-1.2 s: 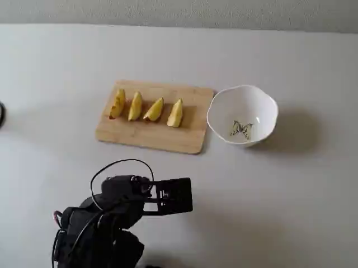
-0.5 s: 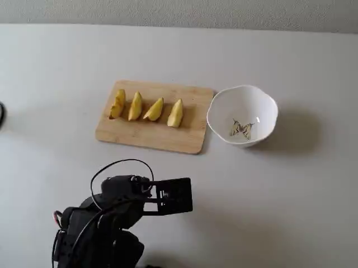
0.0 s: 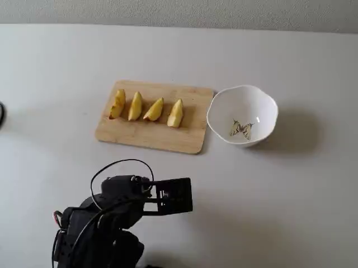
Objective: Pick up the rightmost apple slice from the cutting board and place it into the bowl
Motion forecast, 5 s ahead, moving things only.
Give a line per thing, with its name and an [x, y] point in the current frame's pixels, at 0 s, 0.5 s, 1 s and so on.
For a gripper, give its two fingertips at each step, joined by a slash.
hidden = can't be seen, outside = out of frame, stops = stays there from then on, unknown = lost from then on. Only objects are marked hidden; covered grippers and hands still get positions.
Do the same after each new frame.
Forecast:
pale yellow apple slice: [176, 113] [176, 113] [176, 113] [176, 113] [176, 113] [176, 113] [179, 116] [182, 118] [181, 121] [181, 121] [185, 115]
black robot gripper: [133, 213]/[130, 207] [133, 213]/[130, 207] [134, 210]/[130, 204] [141, 180]/[135, 176] [155, 129]/[146, 127] [179, 118]/[164, 113] [187, 119]/[169, 112] [190, 120]/[172, 111] [191, 116]/[175, 108] [181, 121]/[168, 113] [187, 116]/[174, 109]

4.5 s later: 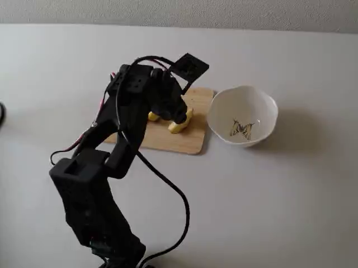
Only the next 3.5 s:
pale yellow apple slice: [181, 121] [185, 115] [188, 109] [197, 107] [226, 120] [249, 131] stops
black robot gripper: [181, 121]/[168, 113] [187, 116]/[174, 109] [192, 112]/[180, 104] [202, 110]/[190, 102] [228, 119]/[215, 109] [233, 114]/[217, 105] [139, 134]/[126, 126] [119, 195]/[114, 186]

